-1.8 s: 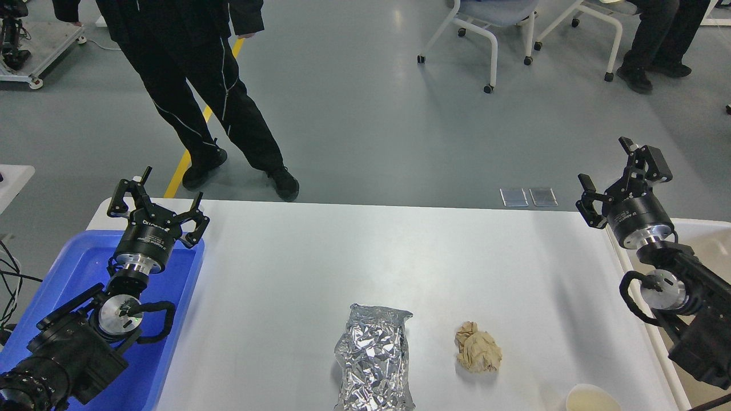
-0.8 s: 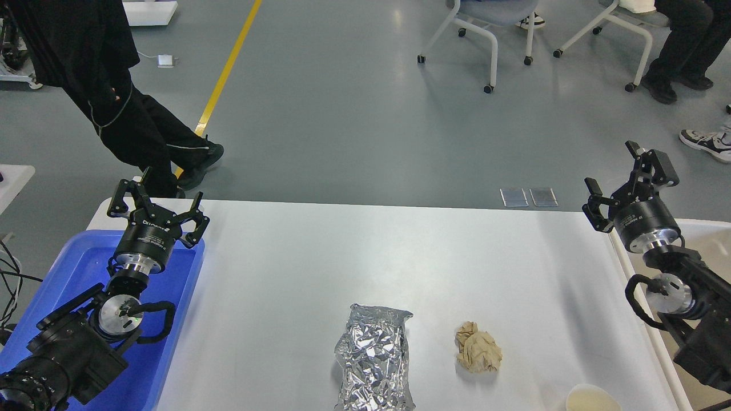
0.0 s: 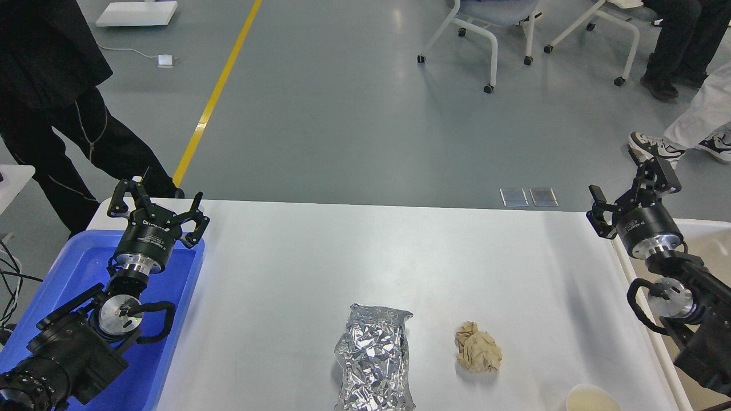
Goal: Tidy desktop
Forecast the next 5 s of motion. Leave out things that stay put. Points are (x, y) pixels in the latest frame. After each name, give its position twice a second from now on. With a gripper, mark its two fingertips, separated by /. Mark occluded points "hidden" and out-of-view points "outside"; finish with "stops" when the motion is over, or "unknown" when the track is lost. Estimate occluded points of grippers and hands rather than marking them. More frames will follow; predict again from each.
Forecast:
robot's right gripper: (642, 149)/(604, 181) (659, 149)/(625, 185) (671, 137)/(658, 178) (632, 210)/(658, 231) (633, 323)/(669, 310) (618, 389)/(644, 358) (583, 401)/(606, 369) (564, 407)/(586, 377) (561, 410)/(580, 387) (566, 398)/(566, 398) (567, 399)/(567, 399)

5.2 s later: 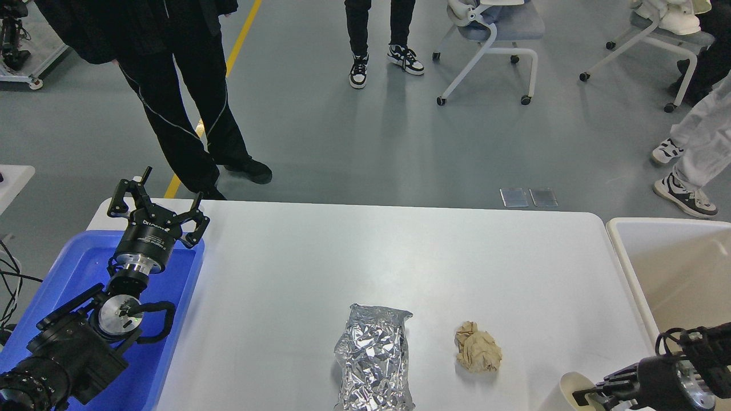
white paper cup: (569, 397) (571, 345) (589, 288) (631, 192) (689, 143) (730, 171) hidden hidden (715, 320) (714, 321) hidden
robot's right gripper: (565, 393)/(565, 393) (569, 341)/(569, 341) (574, 264)/(574, 264) (615, 167)/(615, 167) (706, 130)/(706, 130) outside outside outside outside outside outside

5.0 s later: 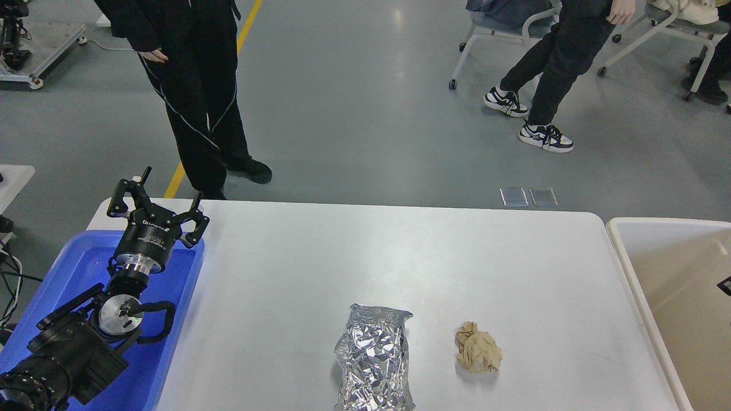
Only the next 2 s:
robot's right gripper: outside outside outside/(700, 116) (706, 83)/(651, 124) unknown

